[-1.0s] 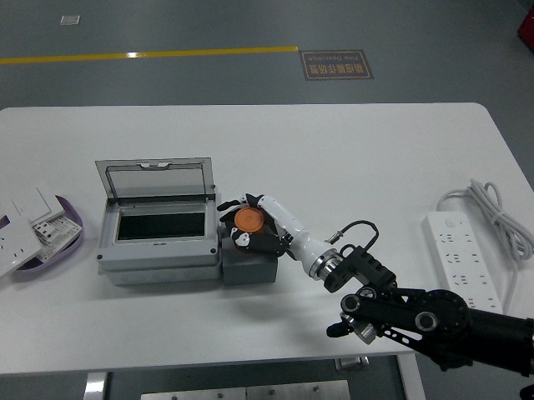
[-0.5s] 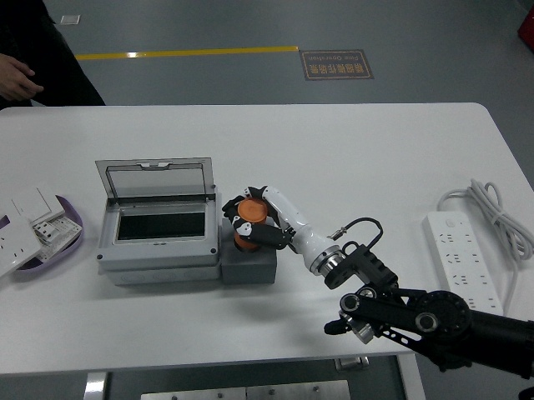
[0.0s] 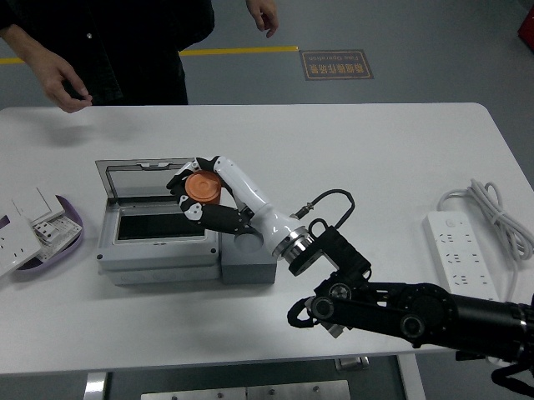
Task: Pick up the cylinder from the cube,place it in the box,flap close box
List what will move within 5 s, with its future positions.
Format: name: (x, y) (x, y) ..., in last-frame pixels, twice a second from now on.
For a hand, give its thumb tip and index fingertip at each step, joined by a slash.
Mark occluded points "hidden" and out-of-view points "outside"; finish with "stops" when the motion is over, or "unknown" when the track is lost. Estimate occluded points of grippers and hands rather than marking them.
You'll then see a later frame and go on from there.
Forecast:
orange cylinder: (204, 193) (164, 223) (183, 216) (193, 212) (190, 223) (189, 226) (179, 227) hidden hidden hidden hidden
grey box with transparent hinged lid: (159, 227) (159, 227) (159, 227) (159, 227) (159, 227) (167, 227) (169, 227) (169, 227) (169, 227) (169, 229) (169, 237)
white and black robot hand: (181, 198)/(168, 187) (125, 227)/(118, 219) (160, 226)/(153, 215) (175, 222)/(168, 210) (174, 237)/(163, 219) (174, 239)/(159, 219) (164, 242)/(155, 213) (108, 267)/(106, 210) (131, 185)/(139, 134) (157, 199)/(167, 154) (160, 234)/(165, 187)
human hand on the left: (88, 97)/(89, 104) (120, 149)/(96, 183) (135, 161)/(106, 198) (137, 162)/(108, 198) (137, 162)/(108, 198) (142, 162)/(114, 200) (143, 162)/(116, 200) (143, 162)/(115, 198) (145, 162)/(116, 199) (144, 164)/(115, 202) (132, 162)/(102, 197)
human hand on the right: (261, 29)/(269, 37) (210, 136)/(230, 167) (198, 160)/(223, 189) (199, 161)/(226, 188) (200, 161)/(224, 193) (205, 161)/(228, 194) (206, 161)/(229, 194) (206, 161)/(229, 196) (206, 161)/(230, 201) (205, 163)/(231, 200) (202, 169)/(229, 185)

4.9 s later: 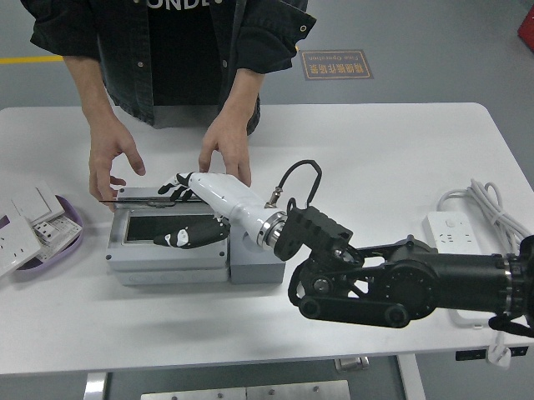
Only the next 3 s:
white and black robot hand: (154, 241)/(159, 192) (184, 208)/(193, 168) (268, 143)/(277, 116) (330, 152)/(337, 135) (323, 172)/(334, 152) (334, 164)/(347, 144) (351, 155)/(365, 136)
human hand on the left: (142, 174)/(113, 208) (94, 115)/(61, 152) outside outside outside outside outside
human hand on the right: (204, 173)/(233, 193) (198, 151)/(212, 153) (10, 103)/(21, 105) outside outside outside outside

